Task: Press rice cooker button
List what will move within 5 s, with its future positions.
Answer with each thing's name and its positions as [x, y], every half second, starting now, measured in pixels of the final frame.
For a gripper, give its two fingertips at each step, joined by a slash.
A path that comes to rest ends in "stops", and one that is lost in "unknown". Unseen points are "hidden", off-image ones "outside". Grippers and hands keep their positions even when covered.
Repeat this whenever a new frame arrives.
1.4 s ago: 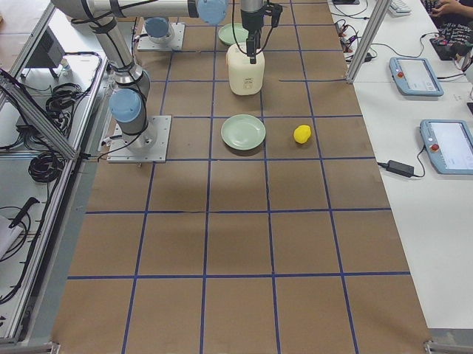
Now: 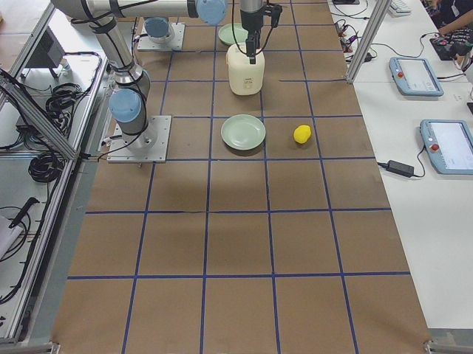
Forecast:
robot gripper: [253, 63]/[253, 61] [251, 64]/[251, 62] [250, 64]/[250, 62] [248, 57]/[248, 55] [247, 51]/[247, 48] [246, 53]/[246, 50] [245, 58]/[245, 56] [245, 63]/[245, 60] [245, 63]/[245, 60] [252, 55]/[252, 53] [253, 55]/[253, 53]

